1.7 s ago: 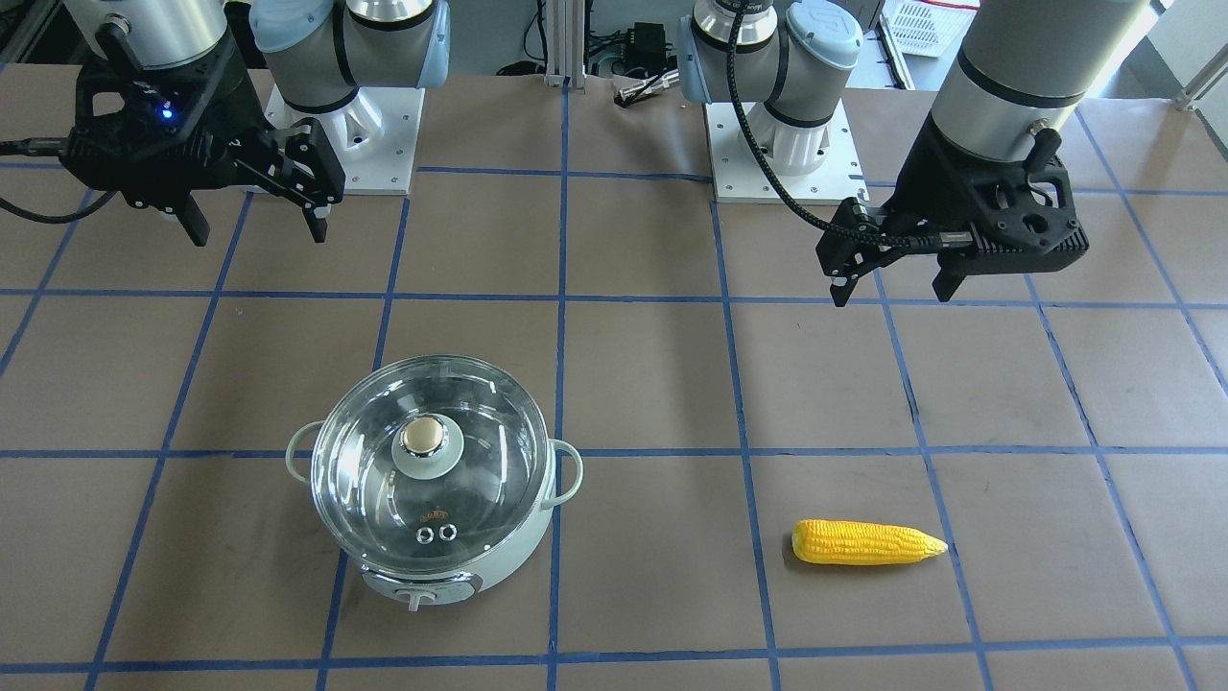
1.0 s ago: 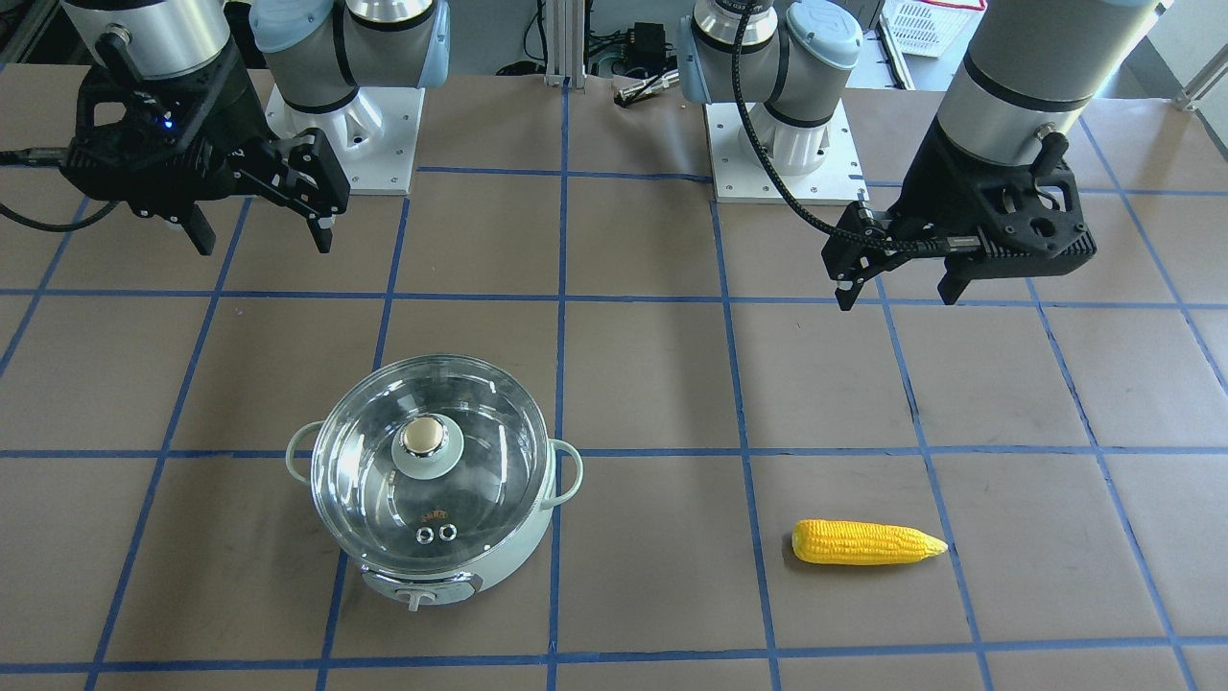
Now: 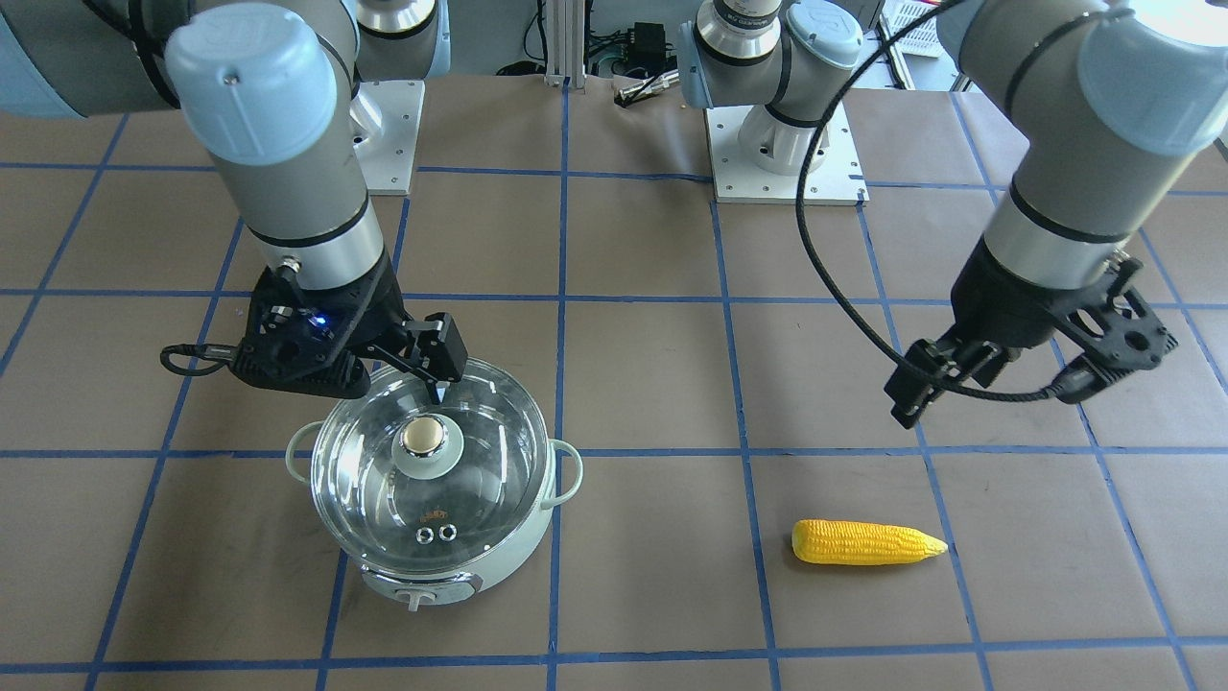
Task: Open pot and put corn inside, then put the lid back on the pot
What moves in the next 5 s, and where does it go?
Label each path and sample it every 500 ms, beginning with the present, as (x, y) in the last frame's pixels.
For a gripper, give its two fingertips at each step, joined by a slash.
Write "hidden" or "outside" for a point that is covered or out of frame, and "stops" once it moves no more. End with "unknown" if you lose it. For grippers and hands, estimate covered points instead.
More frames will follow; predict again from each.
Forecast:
glass pot lid: (430, 457) (430, 457) (430, 457) (430, 457) (429, 458) (428, 458) (410, 461) (297, 426) (177, 386) (114, 368) (81, 359)
yellow corn cob: (867, 543) (867, 543) (867, 543) (867, 543) (867, 543) (867, 543) (867, 543) (868, 542) (842, 530) (776, 502) (676, 477)
robot's left gripper: (1000, 408)/(956, 462) (970, 455)/(969, 529) (940, 508)/(956, 586) (909, 515)/(933, 592) (890, 518)/(916, 594) (869, 512)/(891, 588) (853, 504)/(870, 576) (850, 524)/(858, 560) (857, 525)/(867, 560) (801, 506)/(808, 535) (641, 470)/(641, 498)
robot's right gripper: (456, 409)/(367, 398) (465, 424)/(380, 412) (468, 439)/(384, 428) (467, 444)/(385, 433) (456, 446)/(395, 439) (450, 446)/(405, 441) (442, 447)/(394, 443) (334, 413)/(282, 411) (169, 350)/(112, 352) (95, 335)/(36, 339) (87, 335)/(27, 340)

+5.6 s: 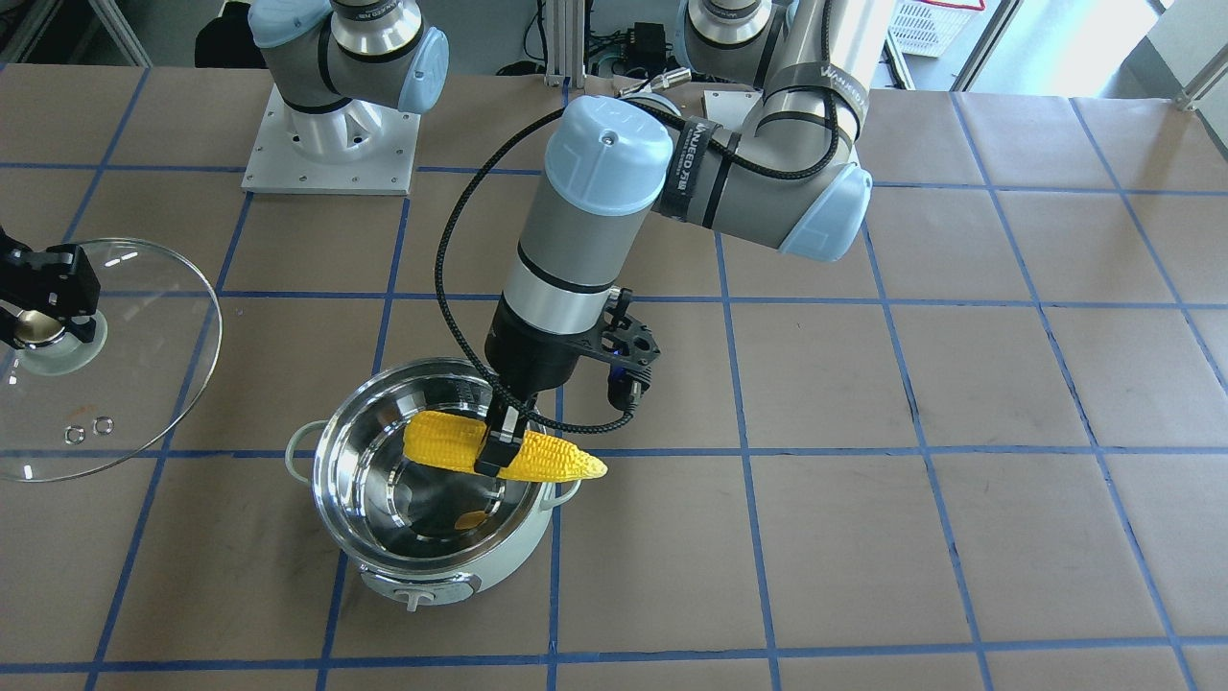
glass pot lid: (81, 359) (81, 359) (81, 359) (81, 359) (81, 359) (81, 359) (96, 363) (177, 388) (290, 425) (365, 452) (391, 466)
yellow corn cob: (501, 449) (481, 448) (461, 448) (445, 453) (440, 473) (434, 493) stops
robot's left gripper: (495, 447)/(489, 473) (448, 445)/(441, 470) (438, 445)/(433, 469) (435, 444)/(431, 470) (433, 425)/(426, 472) (435, 397)/(418, 462) (490, 382)/(436, 431) (687, 407)/(629, 454) (885, 386)/(829, 435) (982, 317)/(905, 356) (995, 289)/(916, 332)
robot's right gripper: (89, 336)/(30, 342) (89, 335)/(30, 341) (88, 335)/(30, 340) (88, 335)/(29, 340) (88, 335)/(29, 340) (89, 334)/(30, 340) (99, 339)/(41, 343) (181, 350)/(124, 352) (328, 408)/(276, 407) (398, 432)/(350, 427) (421, 456)/(374, 450)

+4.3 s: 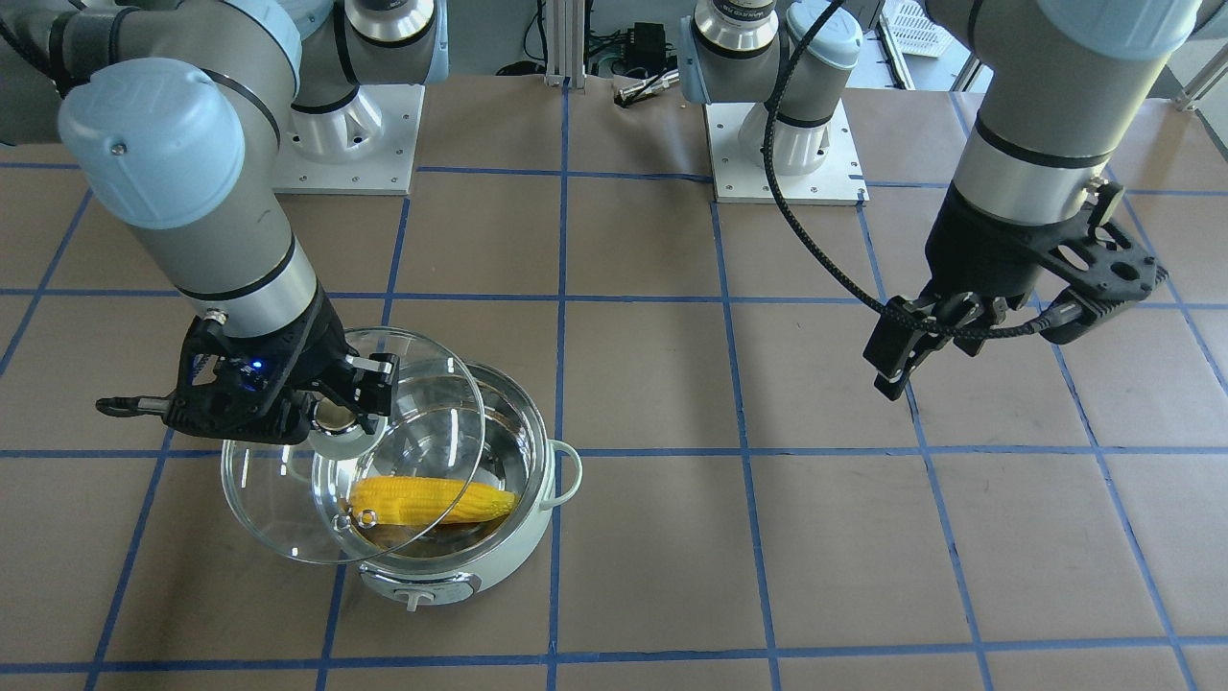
glass pot lid: (353, 445) (380, 460) (405, 474) (410, 472) (415, 471) (422, 466) (432, 457) stops
robot's left gripper: (957, 354)/(886, 396) (997, 287)/(918, 329) (989, 285)/(909, 327) (951, 298)/(872, 334) (901, 313)/(820, 336) (871, 314)/(787, 332) stops
robot's right gripper: (369, 424)/(319, 420) (416, 447)/(369, 441) (423, 459)/(377, 452) (430, 457)/(385, 449) (434, 455)/(390, 447) (441, 453)/(397, 444) (450, 446)/(406, 438) (448, 447)/(405, 439) (452, 449)/(400, 439) (456, 450)/(381, 436) (357, 392)/(260, 383)

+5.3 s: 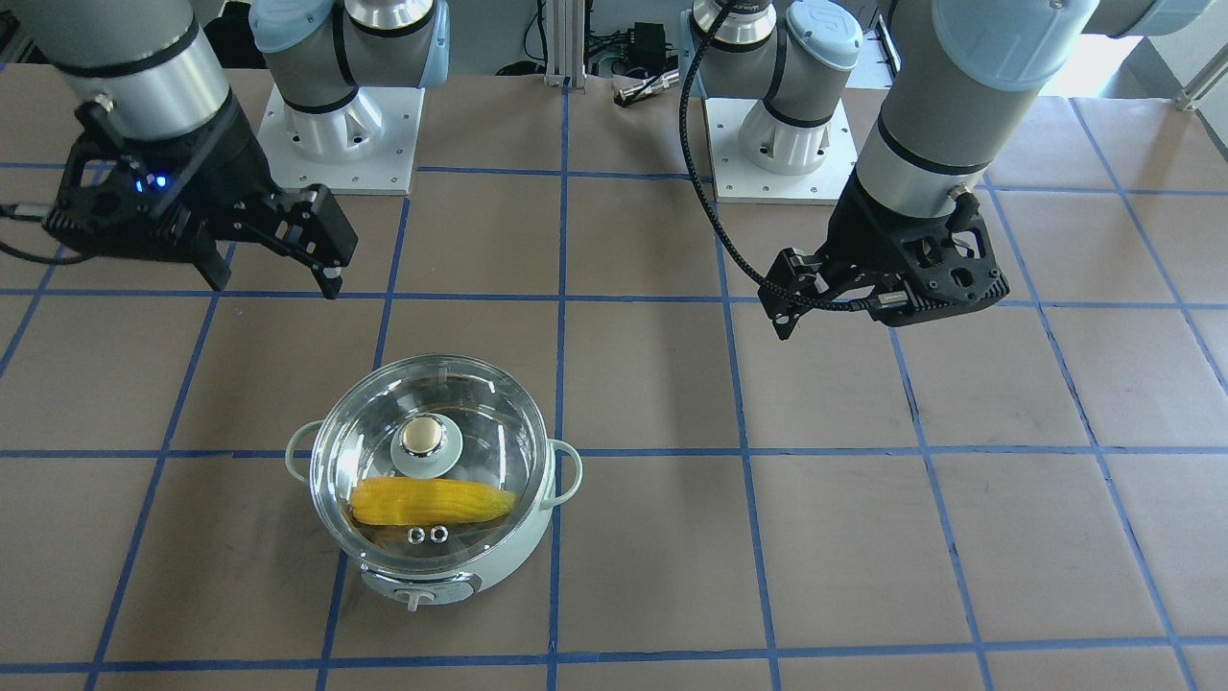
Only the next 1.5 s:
robot's right gripper: (335, 298)/(233, 290) (368, 233)/(264, 232) stops

